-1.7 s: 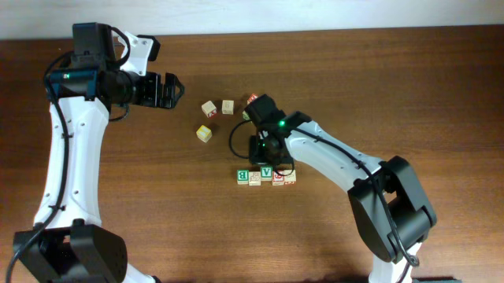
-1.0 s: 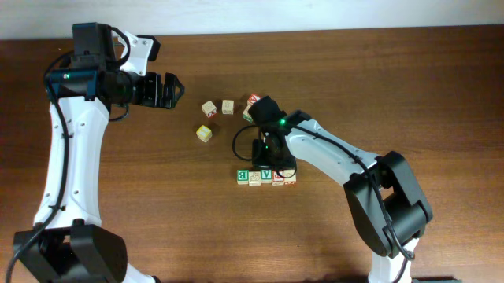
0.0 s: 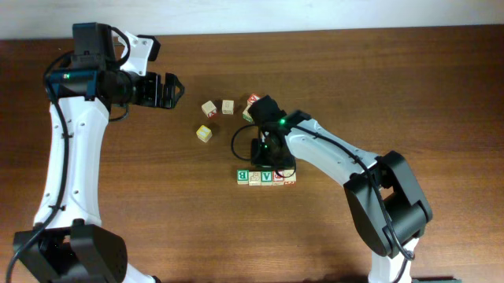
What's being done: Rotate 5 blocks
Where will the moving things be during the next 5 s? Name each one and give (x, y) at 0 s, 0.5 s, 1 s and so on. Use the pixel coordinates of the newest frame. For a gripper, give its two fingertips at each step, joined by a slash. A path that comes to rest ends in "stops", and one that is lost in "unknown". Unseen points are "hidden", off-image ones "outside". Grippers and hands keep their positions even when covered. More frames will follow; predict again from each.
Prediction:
robot's right gripper: (258, 164)/(265, 164) (242, 154)/(242, 154) (244, 162)/(244, 162) (245, 165)/(245, 165) (246, 167)/(246, 167) (242, 161)/(242, 161) (241, 167)/(241, 167) (229, 157)/(232, 156) (226, 176)/(229, 176) (232, 177)/(235, 177) (229, 172)/(232, 172)

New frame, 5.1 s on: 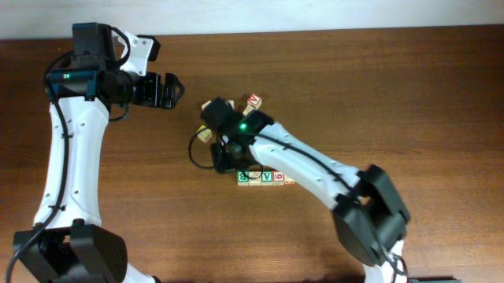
green B wooden block: (243, 178) (243, 178) (243, 178) (243, 178) (243, 178) (243, 178) (243, 178) (243, 178) (242, 178) (237, 177) (233, 177)
pale picture block: (255, 178) (255, 178) (255, 178) (255, 178) (255, 178) (255, 178) (255, 178) (255, 178) (254, 178) (248, 177) (243, 176)
green V wooden block: (267, 178) (267, 178) (267, 178) (267, 178) (267, 178) (267, 178) (267, 178) (267, 178) (265, 178) (260, 176) (254, 175)
red 6 wooden block: (278, 178) (278, 178) (278, 178) (278, 178) (278, 178) (279, 178) (279, 178) (278, 178) (277, 178) (271, 176) (265, 174)
pale red-sided wooden block: (290, 177) (290, 177) (290, 177) (290, 177) (290, 177) (290, 177) (291, 177) (290, 177) (289, 178) (283, 175) (278, 172)
robot's left gripper: (148, 84)/(185, 89) (148, 84)/(185, 89) (161, 93)/(184, 94) (205, 142)/(205, 142) (227, 170)/(227, 170) (235, 174)/(235, 174) (236, 173)/(236, 173) (236, 173)/(236, 173) (235, 173)/(235, 173) (234, 174)/(234, 174) (228, 173)/(228, 173)
robot's right gripper: (226, 163)/(229, 162) (323, 121)/(323, 121) (322, 151)/(323, 151) (311, 168)/(312, 168) (303, 174)/(303, 174) (303, 173)/(303, 173) (300, 177)/(300, 177) (297, 177)/(297, 177) (296, 176)/(296, 176) (295, 173)/(295, 173) (285, 170)/(285, 170)

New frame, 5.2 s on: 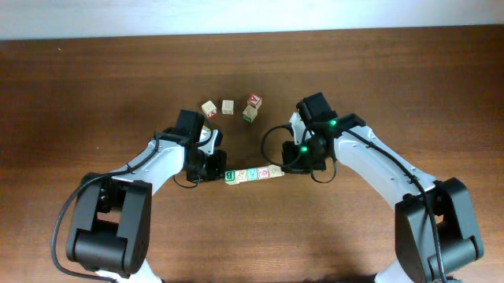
green B wooden block: (231, 177) (228, 176) (226, 176) (225, 175) (225, 175) (222, 174) (218, 172) (212, 169) (210, 170) stops
pale picture block: (241, 176) (238, 175) (236, 174) (235, 172) (235, 172) (233, 172) (229, 171) (223, 169) (222, 171) stops
green V wooden block: (252, 175) (249, 172) (246, 170) (244, 169) (244, 168) (243, 170) (241, 171) (235, 171) (233, 174) stops
red 6 wooden block: (263, 173) (259, 169) (256, 168) (253, 165) (253, 164) (254, 168) (253, 172) (246, 174) (244, 176) stops
pale red-sided wooden block: (276, 171) (271, 167) (266, 164) (263, 161) (262, 160) (264, 166) (264, 172) (257, 175) (255, 178) stops
robot's left gripper: (226, 174)/(226, 174) (223, 174)/(223, 174) (222, 174)/(222, 174) (221, 173)/(221, 173) (221, 173)/(221, 173) (220, 173)/(220, 173) (209, 167)/(209, 167) (198, 164)/(206, 163) (190, 166)/(202, 166) (180, 166)/(200, 165) (176, 167)/(198, 166)
robot's right gripper: (282, 169)/(282, 169) (278, 166)/(278, 166) (274, 163)/(274, 163) (270, 158)/(271, 158) (270, 157)/(270, 157) (274, 163)/(274, 163) (267, 172)/(268, 172) (264, 174)/(274, 174) (263, 179)/(275, 180) stops

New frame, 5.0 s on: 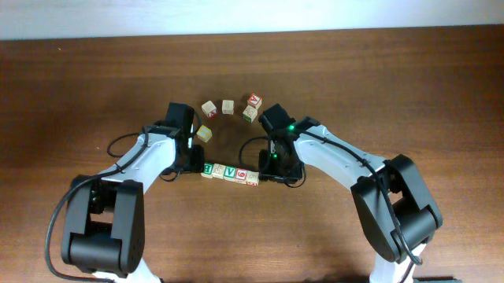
green B wooden block: (207, 170) (206, 171) (204, 171) (215, 177) (219, 178) stops
pale picture block: (218, 171) (217, 172) (215, 173) (226, 176) (231, 178) stops
green V wooden block: (230, 174) (229, 174) (227, 174) (237, 177) (242, 178) stops
red 6 wooden block: (241, 176) (240, 176) (238, 176) (249, 178) (254, 178) stops
pale red-sided wooden block: (252, 178) (251, 178) (250, 178) (261, 179) (265, 179) stops
robot's left gripper: (176, 167)/(198, 166) (184, 173)/(188, 173) (191, 168)/(191, 168) (207, 177)/(207, 177) (209, 175)/(209, 175) (191, 157)/(191, 157) stops
robot's right gripper: (260, 179)/(276, 180) (257, 179)/(272, 180) (264, 179)/(274, 181) (274, 176)/(285, 178) (272, 168)/(282, 169) (237, 150)/(246, 150) (233, 163)/(239, 162) (232, 169)/(238, 168) (233, 166)/(239, 165) (261, 165)/(261, 165) (263, 167)/(263, 167)

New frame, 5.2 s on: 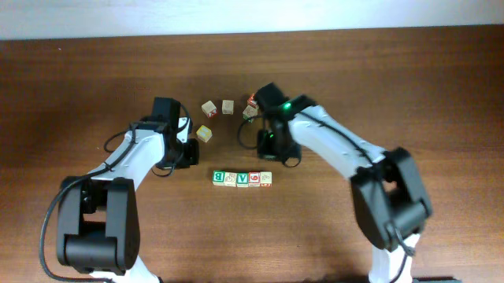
green B wooden block: (219, 178) (219, 178) (219, 178) (219, 178) (219, 178) (219, 178) (217, 177) (214, 177) (211, 176) (206, 176) (204, 176)
pale picture block: (231, 179) (231, 179) (231, 179) (231, 179) (231, 179) (230, 178) (228, 177) (225, 176) (221, 175) (214, 176) (212, 177)
green V wooden block: (243, 180) (243, 180) (243, 180) (243, 180) (243, 180) (242, 179) (239, 176) (236, 175) (230, 174) (222, 173) (219, 172)
red 6 wooden block: (254, 179) (254, 179) (254, 179) (254, 179) (255, 179) (253, 178) (251, 175) (248, 173) (241, 172) (230, 170) (225, 168)
pale red-sided wooden block: (266, 179) (266, 179) (266, 179) (266, 179) (267, 179) (265, 177) (263, 174) (259, 171) (252, 171) (240, 167) (233, 163)
robot's left gripper: (189, 160)/(189, 160) (196, 169)/(196, 169) (206, 176)/(206, 176) (211, 175)/(211, 175) (211, 175)/(211, 175) (212, 175)/(212, 175) (209, 175)/(209, 175) (208, 175)/(208, 175) (204, 174)/(204, 174) stops
robot's right gripper: (271, 157)/(271, 157) (285, 167)/(286, 167) (281, 175)/(281, 175) (281, 176)/(281, 176) (277, 178)/(277, 178) (274, 181)/(274, 181) (270, 178)/(270, 178) (268, 172)/(268, 172) (258, 170)/(258, 170) (246, 167)/(246, 167) (238, 165)/(238, 165)

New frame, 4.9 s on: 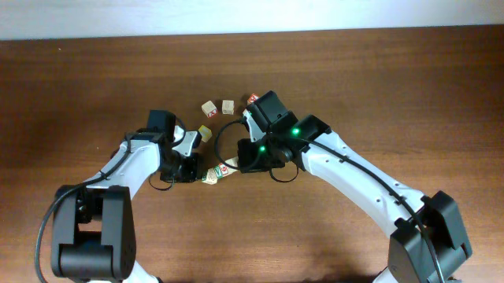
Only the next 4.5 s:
red 6 wooden block: (225, 168) (225, 168) (225, 166) (221, 165) (217, 164) stops
robot's left gripper: (201, 175)/(201, 175) (207, 174)/(207, 174) (215, 176)/(215, 176) (192, 167)/(192, 167) (192, 166)/(192, 166) (190, 166)/(190, 166) (187, 167)/(194, 165) (181, 168)/(200, 163) stops
robot's right gripper: (238, 165)/(239, 165) (234, 165)/(234, 165) (229, 167)/(230, 167) (227, 163)/(227, 163) (218, 164)/(218, 164) (214, 164)/(218, 163) stops

